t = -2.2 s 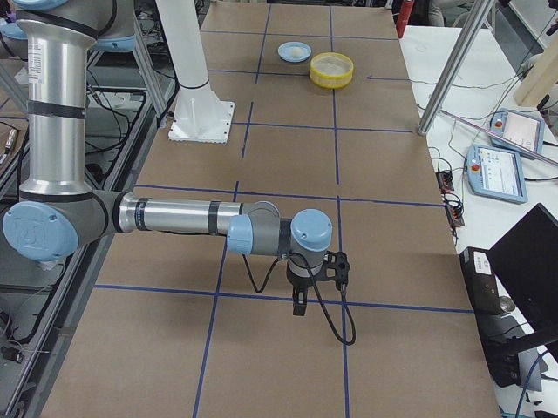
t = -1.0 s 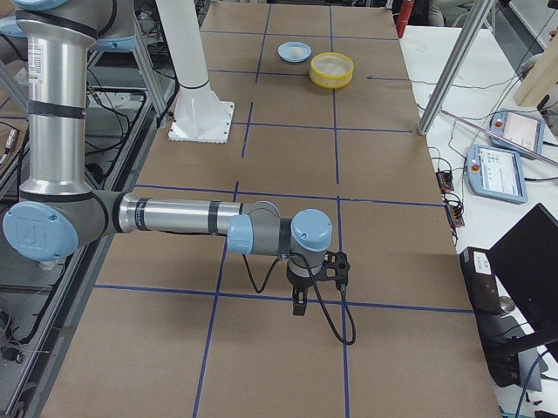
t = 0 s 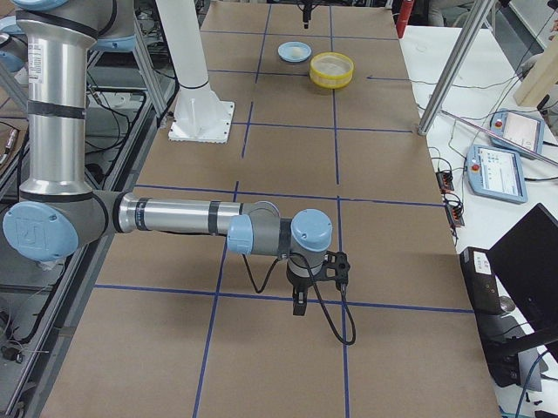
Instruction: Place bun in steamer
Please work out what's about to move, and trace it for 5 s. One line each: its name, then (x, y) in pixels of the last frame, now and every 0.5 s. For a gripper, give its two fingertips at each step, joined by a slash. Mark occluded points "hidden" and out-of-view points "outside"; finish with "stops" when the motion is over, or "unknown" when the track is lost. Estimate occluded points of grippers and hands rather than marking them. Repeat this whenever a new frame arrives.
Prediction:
white bun: (296, 52) (296, 52) (296, 52) (296, 52) (296, 52) (296, 53) (296, 53) (296, 52) (296, 51) (299, 45) (304, 38)
right gripper: (306, 29)/(307, 24) (302, 39)/(303, 34) (299, 47)/(300, 43) (295, 52)/(297, 48) (293, 55)/(295, 51) (293, 56)/(295, 52) (293, 56)/(295, 52) (293, 56)/(295, 52) (294, 56)/(296, 51) (297, 49)/(298, 45) (302, 41)/(303, 37)

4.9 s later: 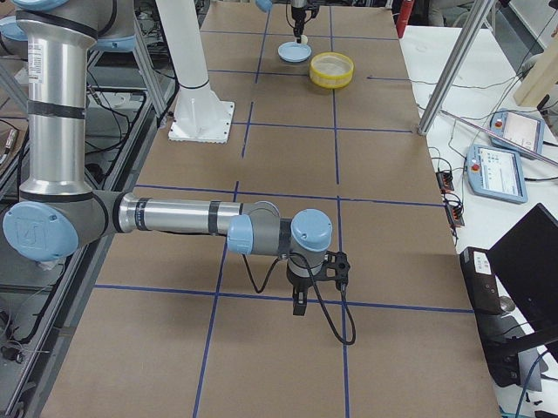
white bun: (302, 40) (316, 29) (327, 28) (333, 46) (331, 61) (331, 65) stops
right gripper: (299, 43)/(300, 39) (312, 32)/(313, 29) (323, 31)/(325, 28) (329, 49)/(331, 46) (328, 64)/(330, 60) (328, 68)/(330, 64) (330, 55)/(332, 51) (333, 41)/(334, 37) (335, 27)/(336, 23) outside outside

